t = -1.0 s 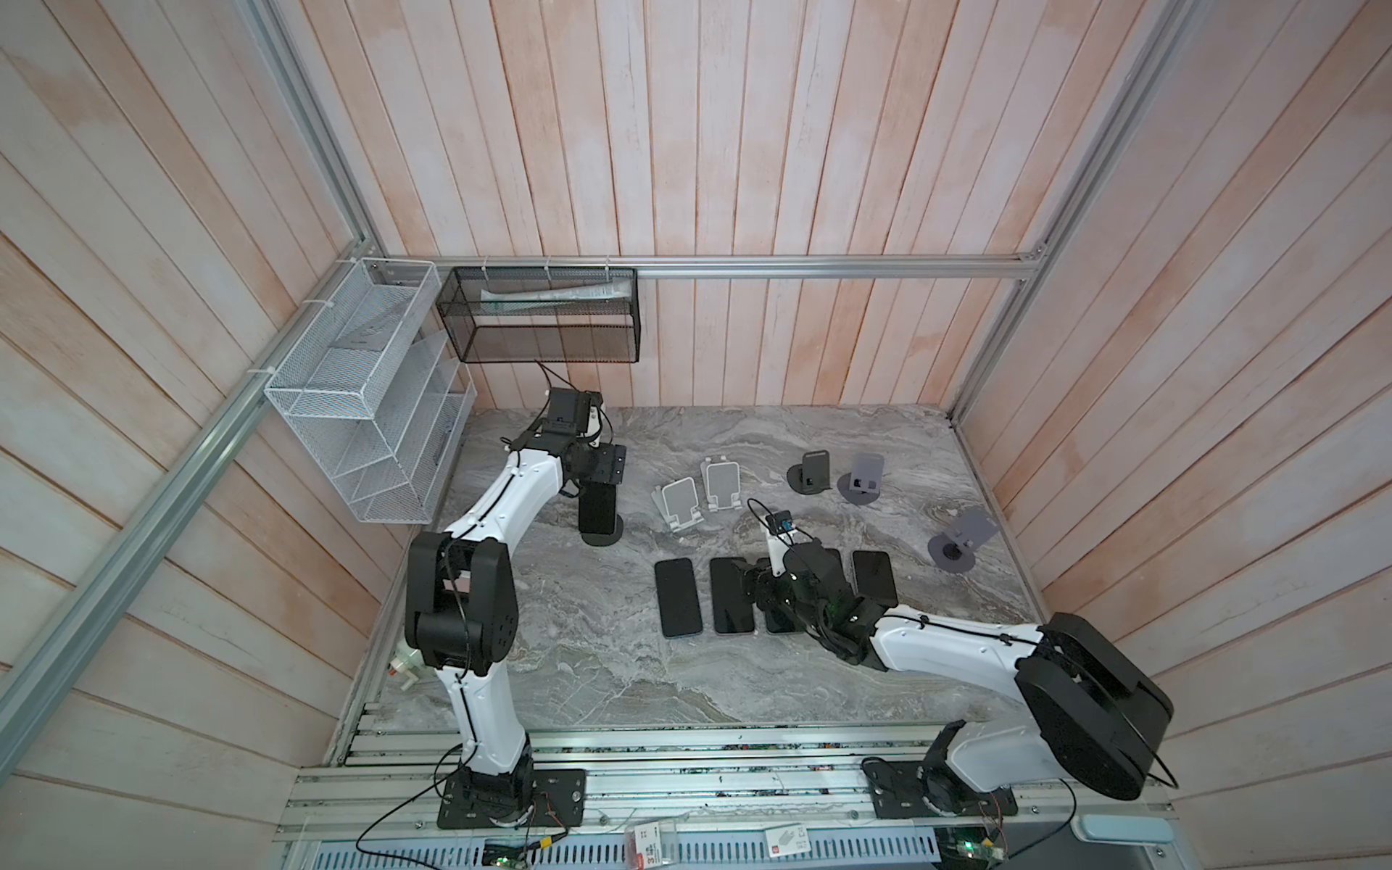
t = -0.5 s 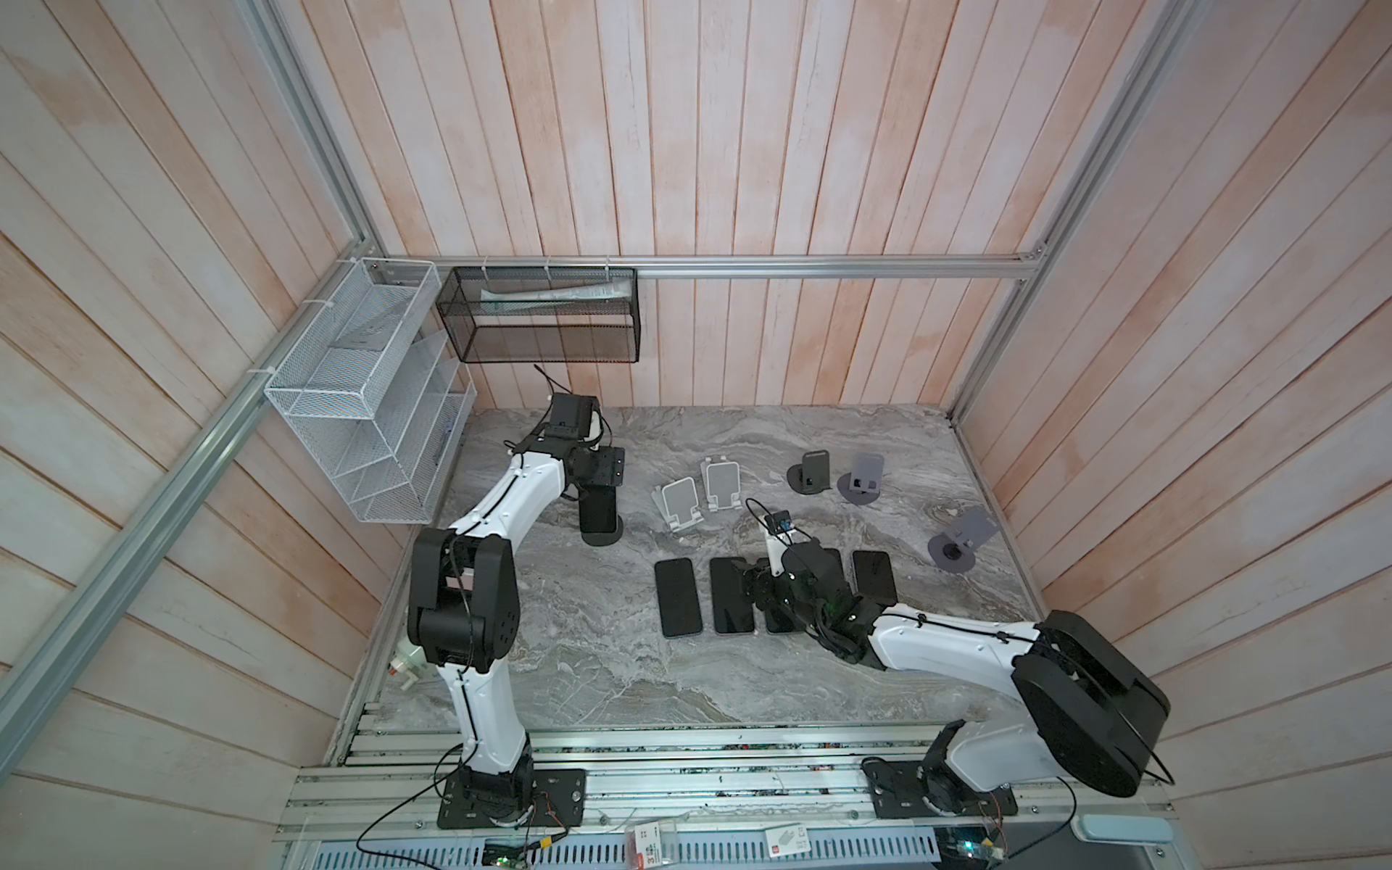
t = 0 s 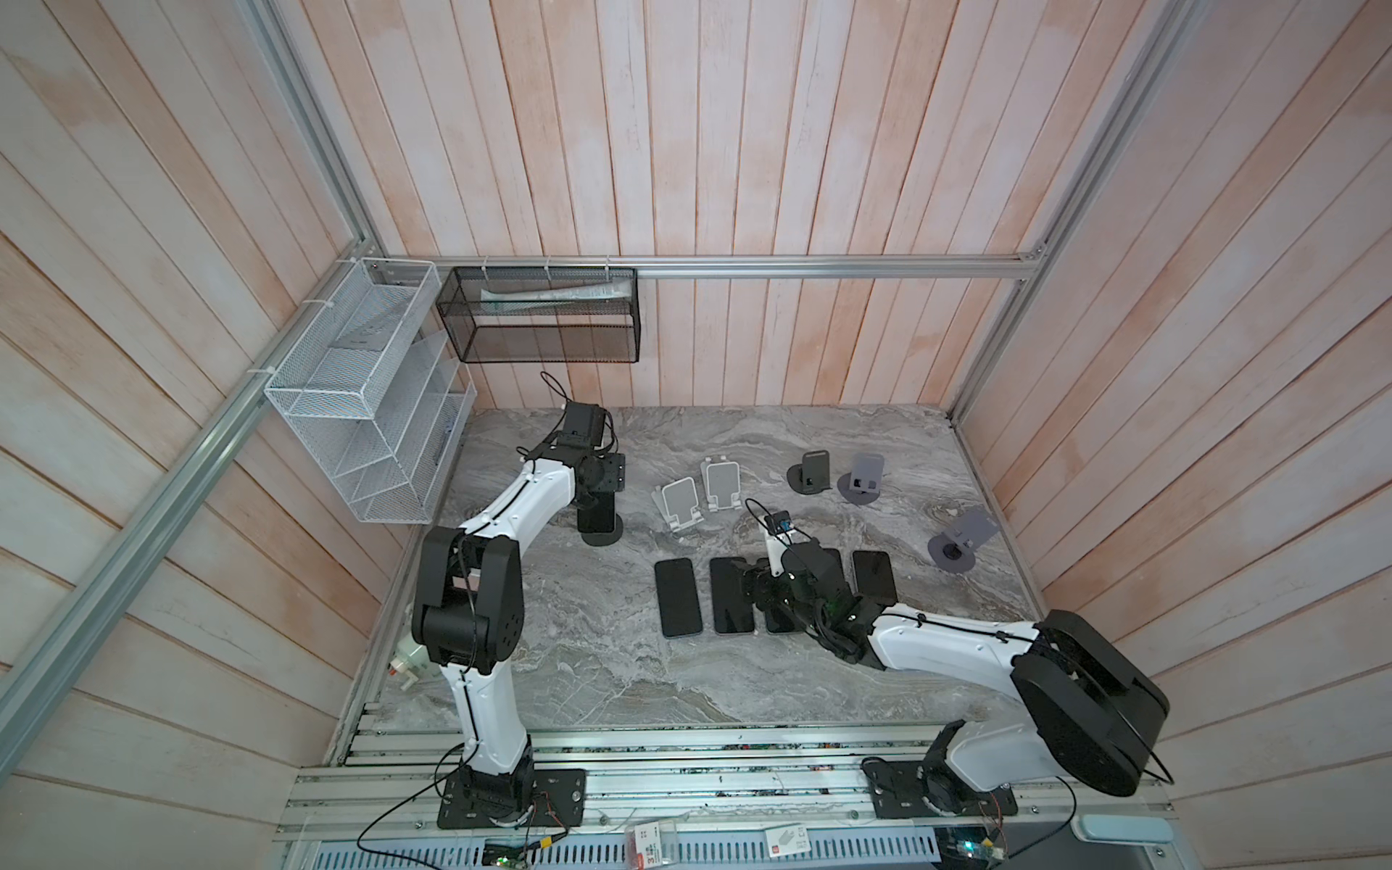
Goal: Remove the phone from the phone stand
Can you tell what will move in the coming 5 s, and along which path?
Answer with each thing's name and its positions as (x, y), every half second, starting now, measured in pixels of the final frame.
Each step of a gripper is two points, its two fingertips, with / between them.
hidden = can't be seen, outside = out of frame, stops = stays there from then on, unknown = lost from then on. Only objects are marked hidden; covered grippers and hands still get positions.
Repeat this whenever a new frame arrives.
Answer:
black phone: (596, 502) (594, 494) (601, 518) (613, 560) (624, 598) (626, 607) stops
robot's left gripper: (580, 472)/(618, 473) (577, 467)/(616, 468) (582, 461)/(623, 461) (593, 533)/(634, 532) (607, 574)/(647, 573) (612, 584)/(650, 582) (609, 587)/(648, 586) (604, 588)/(645, 587) (594, 550)/(649, 548) (567, 505)/(628, 500) (563, 541)/(619, 544)
robot's right gripper: (733, 564)/(772, 551) (734, 565)/(772, 552) (734, 565)/(772, 552) (734, 565)/(772, 553) (734, 565)/(772, 553) (734, 565)/(772, 553) (734, 565)/(772, 553) (734, 565)/(772, 553) (737, 558)/(777, 546) (751, 518)/(802, 509) (815, 506)/(866, 508)

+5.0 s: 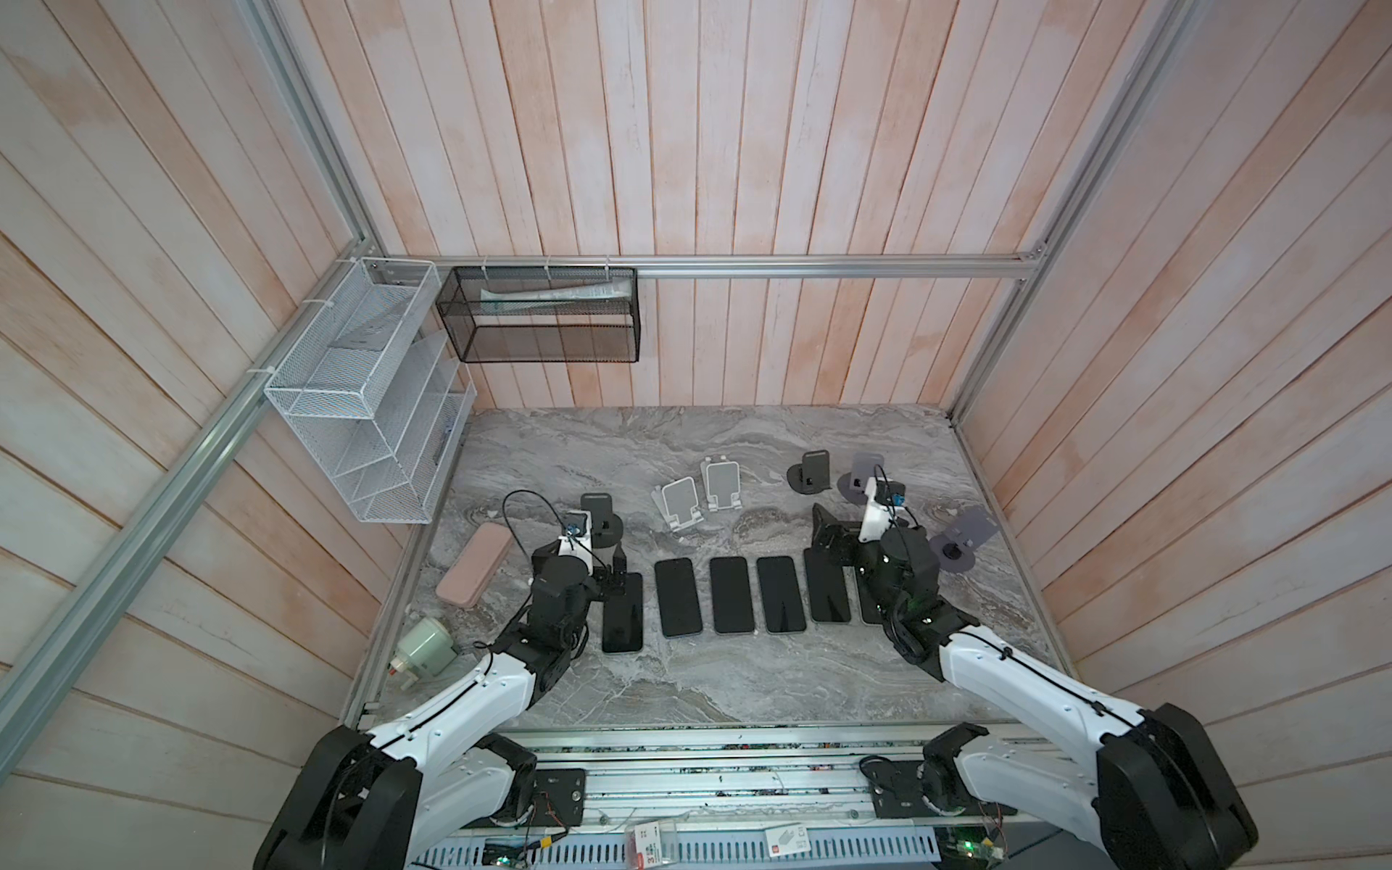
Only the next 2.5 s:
robot's left gripper: (563, 541)/(619, 544) (504, 530)/(558, 522) stops
robot's right gripper: (815, 506)/(866, 508) (862, 507)/(917, 504) (871, 534)/(925, 532) (885, 527)/(938, 531) stops

